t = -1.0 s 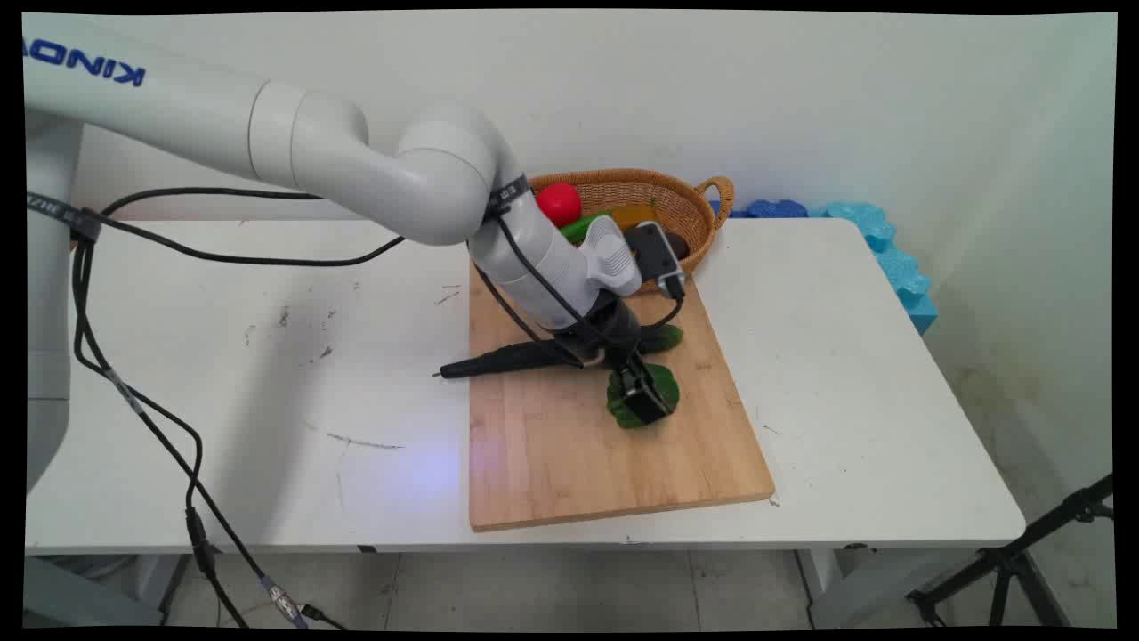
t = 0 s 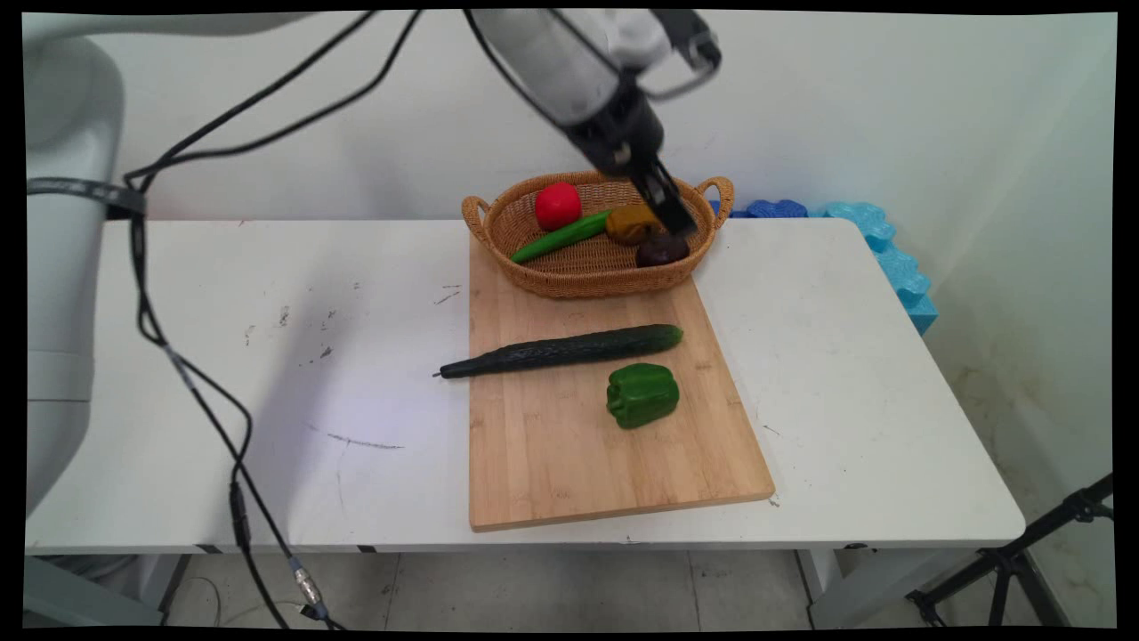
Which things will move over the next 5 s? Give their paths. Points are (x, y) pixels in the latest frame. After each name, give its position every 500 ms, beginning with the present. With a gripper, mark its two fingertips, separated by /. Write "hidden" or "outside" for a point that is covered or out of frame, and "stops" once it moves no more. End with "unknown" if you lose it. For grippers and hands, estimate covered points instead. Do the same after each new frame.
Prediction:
yellow bell pepper: (632, 223) (632, 223) (632, 223) (632, 223) (632, 223) (632, 223) (632, 223) (633, 223) (650, 201) (651, 192) (635, 197)
black two-finger gripper: (685, 233)/(669, 192) (665, 159)/(653, 135) (655, 148)/(644, 128) (638, 174)/(630, 155) (630, 200)/(623, 181) (636, 216)/(629, 196) (641, 225)/(634, 205) (642, 226)/(636, 208) (658, 205)/(652, 187) (657, 196)/(650, 176) (639, 202)/(632, 179)

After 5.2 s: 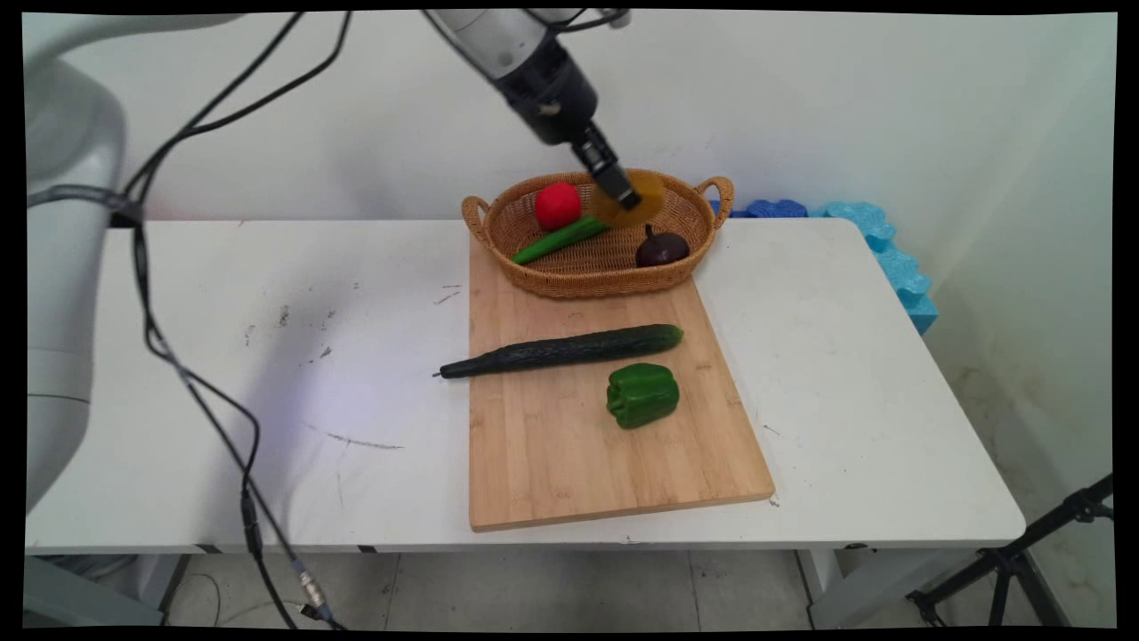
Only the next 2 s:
yellow bell pepper: (628, 199) (591, 258) (554, 317) (520, 373) (531, 386)
black two-finger gripper: (632, 205)/(625, 180) (593, 265)/(588, 239) (554, 326)/(551, 299) (519, 384)/(517, 355) (529, 399)/(526, 369)

